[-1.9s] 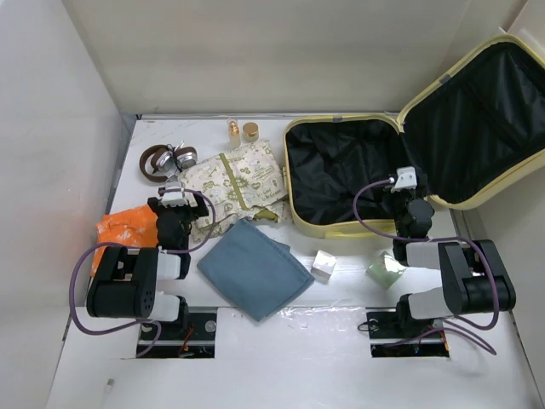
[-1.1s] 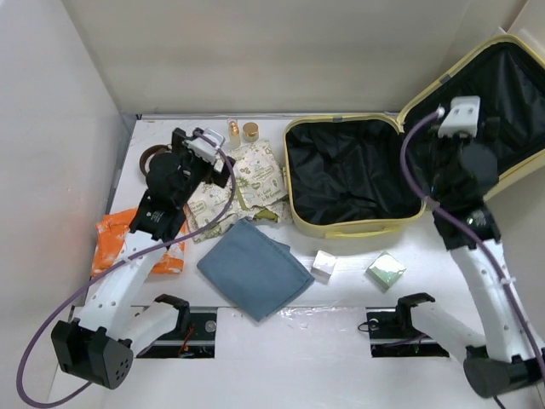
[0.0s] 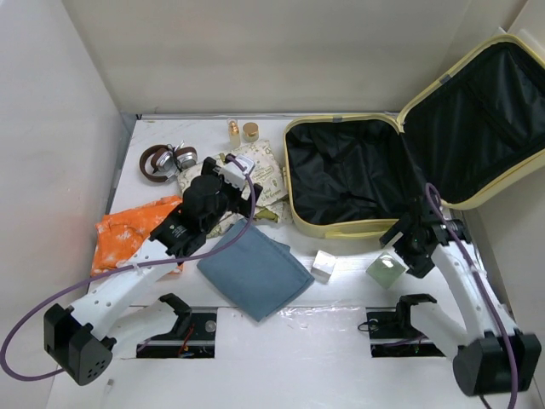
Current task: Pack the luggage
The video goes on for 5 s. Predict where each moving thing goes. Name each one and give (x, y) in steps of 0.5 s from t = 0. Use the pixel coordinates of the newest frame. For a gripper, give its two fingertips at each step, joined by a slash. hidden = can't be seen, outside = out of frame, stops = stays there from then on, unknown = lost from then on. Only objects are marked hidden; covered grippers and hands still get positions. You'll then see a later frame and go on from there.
green box: (386, 270) (386, 270) (383, 265) (390, 201) (379, 164) (373, 147) (371, 148) (370, 148) (370, 148) (370, 148) hidden
slim bottle with gold cap: (233, 134) (233, 134) (233, 134) (233, 134) (233, 134) hidden (233, 134) (233, 134) (233, 134) (232, 130) (252, 115)
robot's left gripper: (224, 173)/(255, 191) (219, 172)/(251, 188) (217, 169)/(250, 184) (221, 169)/(253, 184) (212, 166)/(244, 178) (213, 164)/(243, 175) (203, 146)/(235, 152) (211, 130)/(237, 136) (222, 122)/(236, 125) (225, 120)/(234, 122) (247, 96)/(254, 101)
robot's right gripper: (384, 248)/(407, 271) (375, 262)/(397, 284) (374, 256)/(392, 276) (380, 202)/(407, 214) (355, 138)/(377, 134) (364, 148)/(386, 144) (358, 144)/(383, 140) (349, 118)/(376, 112) (343, 123)/(370, 115) (336, 126)/(362, 113) (279, 149)/(297, 123)

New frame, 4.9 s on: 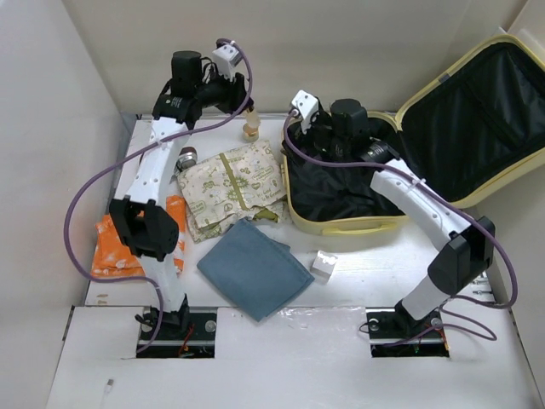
slim bottle with gold cap: (250, 113) (264, 131) (287, 132) (354, 160) (381, 178) stops
robot's left gripper: (245, 96)/(252, 101) (266, 117)/(272, 121) (259, 116)/(277, 129) (227, 114)/(255, 123) (220, 132)/(248, 141) (225, 125)/(252, 133) (234, 133)/(258, 137) (240, 116)/(265, 121) (241, 120)/(264, 128) (244, 125)/(264, 140) (249, 126)/(260, 135)
robot's right gripper: (281, 150)/(299, 124) (263, 146)/(279, 125) (267, 144)/(275, 137) (367, 163)/(378, 162) (380, 187)/(393, 186) (375, 172)/(400, 170) (362, 157)/(389, 151) (369, 157)/(396, 150) (373, 153)/(401, 145) (378, 157)/(405, 148) (377, 159)/(402, 148)

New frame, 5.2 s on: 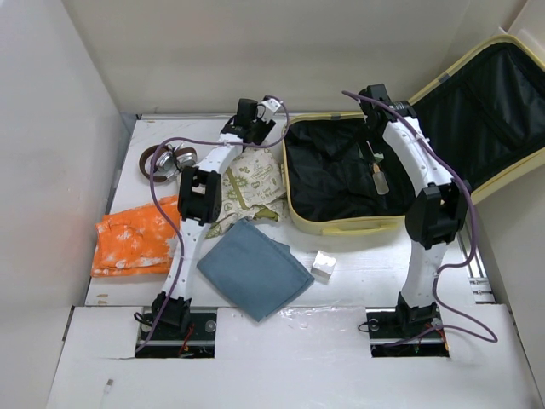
round jar with gold lid: hidden hidden hidden (308, 170) (309, 170) (314, 170) (335, 177) (366, 186) (385, 204) stops
robot's left gripper: (248, 126)/(259, 135) (245, 105)/(258, 114) (273, 110)/(279, 128) (310, 156)/(308, 175) (311, 155)/(310, 174) (312, 156)/(311, 174) (311, 142)/(315, 176) (276, 122)/(291, 149) (268, 130)/(284, 151) (271, 125)/(286, 147) (272, 125)/(287, 147)
robot's right gripper: (377, 159)/(402, 148) (368, 147)/(395, 137) (341, 147)/(366, 141) (308, 155)/(326, 151) (302, 163)/(318, 162) (301, 164)/(311, 163) (324, 172)/(332, 174) (376, 185)/(386, 191) (379, 196)/(391, 202) (382, 198)/(404, 204) (382, 194)/(405, 197)

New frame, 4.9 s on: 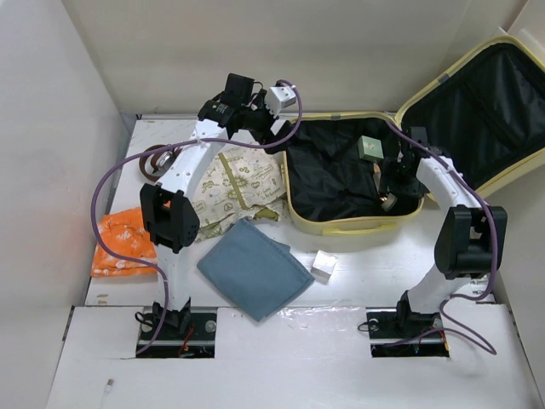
small white box: (324, 265) (324, 265) (324, 265) (324, 265) (324, 265) (324, 265) hidden hidden hidden hidden (347, 145)
robot's left gripper: (272, 125)/(287, 147) (272, 126)/(287, 148) (272, 127)/(287, 149) (270, 127)/(286, 149) (260, 120)/(284, 141) (256, 132)/(285, 148) (260, 136)/(289, 153) (259, 136)/(288, 153) (252, 119)/(283, 135) (223, 111)/(254, 124) (202, 132)/(231, 141)
robot's right gripper: (383, 196)/(407, 199) (378, 199)/(398, 200) (380, 203)/(394, 199) (380, 190)/(408, 183) (329, 222)/(362, 224) (308, 262)/(338, 269) (312, 266)/(337, 274) (315, 268)/(334, 269) (292, 229)/(311, 220) (327, 136)/(344, 130) (341, 148)/(355, 144)

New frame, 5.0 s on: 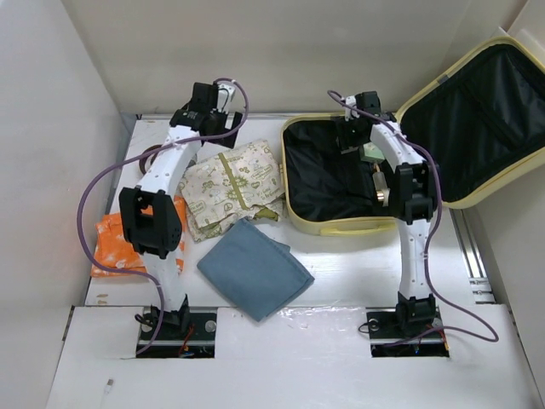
small white box: (347, 145) (337, 150) stops
brown and silver headphones: (168, 162) (168, 162) (168, 162) (168, 162) (165, 165) (165, 165) (165, 165) (165, 165) (167, 155) (189, 118) (306, 142)
robot's left gripper: (200, 132)/(229, 141) (182, 140)/(212, 147) (136, 139)/(167, 136) (137, 157)/(162, 149) (139, 162)/(160, 155) (123, 144)/(152, 136) (126, 170)/(147, 163) (138, 176)/(148, 173) (146, 169)/(147, 168) (162, 112)/(163, 111) (290, 123)/(291, 124)
robot's right gripper: (340, 149)/(354, 144) (329, 155)/(344, 150) (327, 147)/(350, 139) (319, 139)/(344, 129) (321, 151)/(345, 140) (315, 154)/(339, 142) (316, 156)/(340, 143) (316, 156)/(339, 142) (321, 160)/(345, 146) (355, 153)/(382, 146) (382, 158)/(411, 156)

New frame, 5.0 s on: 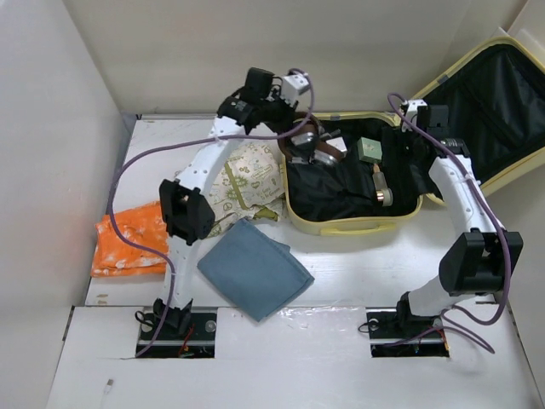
brown and silver headphones: (310, 143) (318, 170) (314, 161) (315, 157) (315, 156) (315, 156) (315, 156) (315, 156) (315, 156) hidden (315, 156)
folded blue cloth: (255, 269) (255, 269) (255, 269) (255, 269) (255, 269) (255, 269) (247, 273) (227, 280) (248, 239) (311, 166) (373, 166)
robot's left gripper: (290, 123)/(291, 125) (308, 140)/(309, 141) (299, 132)/(300, 134) (290, 121)/(300, 146) (276, 92)/(295, 118) (223, 104)/(254, 128) (178, 156)/(213, 170) (159, 160)/(196, 171) (157, 159)/(194, 170) (154, 147)/(192, 157) (156, 141)/(193, 151)
robot's right gripper: (382, 158)/(411, 156) (380, 162)/(406, 159) (378, 162)/(404, 160) (364, 163)/(389, 159) (355, 162)/(382, 154) (294, 260)/(313, 240) (271, 273)/(293, 261) (251, 287)/(254, 286) (244, 258)/(247, 256) (323, 156)/(326, 155) (379, 176)/(382, 176)

